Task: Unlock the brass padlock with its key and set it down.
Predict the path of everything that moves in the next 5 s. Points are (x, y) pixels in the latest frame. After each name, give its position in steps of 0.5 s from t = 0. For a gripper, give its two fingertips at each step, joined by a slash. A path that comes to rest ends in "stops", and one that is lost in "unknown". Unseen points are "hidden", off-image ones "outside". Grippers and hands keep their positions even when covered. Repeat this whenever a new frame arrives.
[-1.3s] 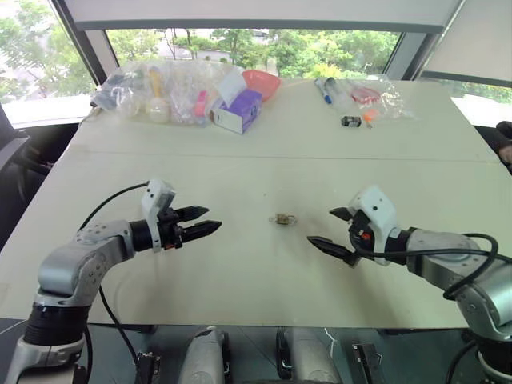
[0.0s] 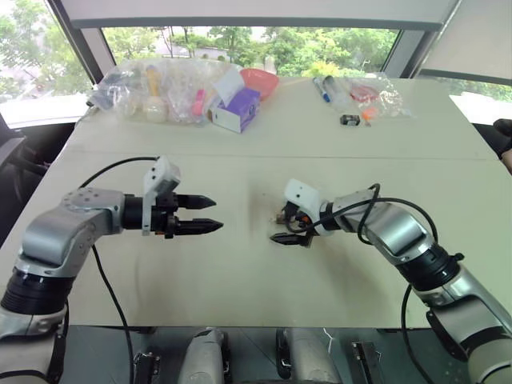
brass padlock: (285, 218) (284, 223) (267, 175) (263, 159) (261, 162) (261, 165) (262, 164) (261, 164) (261, 165) (262, 166) (262, 172)
small silver key: (273, 219) (272, 224) (255, 172) (249, 157) (248, 158) (246, 161) (246, 161) (246, 161) (246, 162) (246, 162) (248, 166)
left gripper: (216, 203)/(224, 225) (216, 204)/(225, 224) (235, 184)/(242, 197) (246, 165)/(250, 170) (249, 157)/(252, 159) (246, 159)/(250, 164) (242, 159)/(248, 166) (244, 162)/(248, 166) (247, 162)/(251, 164) (249, 162)/(251, 163) (253, 160)/(254, 163)
right gripper: (282, 210)/(270, 238) (279, 216)/(272, 230) (261, 165)/(257, 179) (254, 148)/(251, 164) (251, 150)/(249, 166) (250, 154)/(248, 169) (251, 154)/(249, 169) (251, 153)/(248, 169) (251, 154)/(249, 169) (251, 154)/(249, 170) (253, 161)/(250, 176)

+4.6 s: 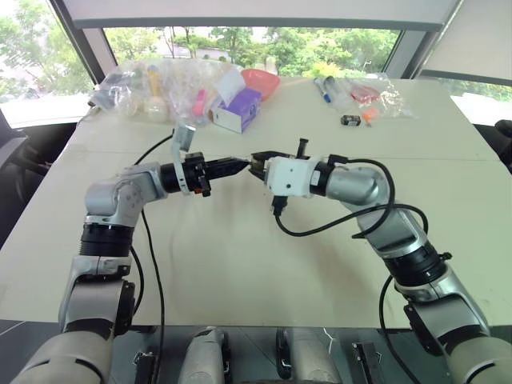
brass padlock: (262, 166) (262, 174) (263, 172) (264, 170) (266, 167) (262, 169) (263, 166) (263, 164) (263, 161) (263, 163) (271, 178)
small silver key: (246, 162) (249, 167) (250, 167) (251, 166) (252, 165) (248, 162) (249, 163) (250, 162) (248, 160) (248, 161) (257, 175)
left gripper: (249, 162)/(251, 163) (254, 160)/(255, 162) (254, 161)/(255, 164) (254, 163)/(255, 165) (255, 162)/(256, 165) (246, 154)/(253, 164) (256, 159)/(259, 163) (258, 161)/(260, 163) (257, 159)/(259, 161) (257, 160)/(260, 163) (266, 174)/(269, 176)
right gripper: (251, 154)/(249, 170) (254, 163)/(250, 178) (254, 161)/(251, 176) (255, 159)/(252, 174) (256, 155)/(253, 170) (253, 158)/(250, 173) (253, 155)/(251, 171) (255, 144)/(249, 176) (291, 121)/(265, 158) (299, 124)/(270, 160) (306, 150)/(281, 186)

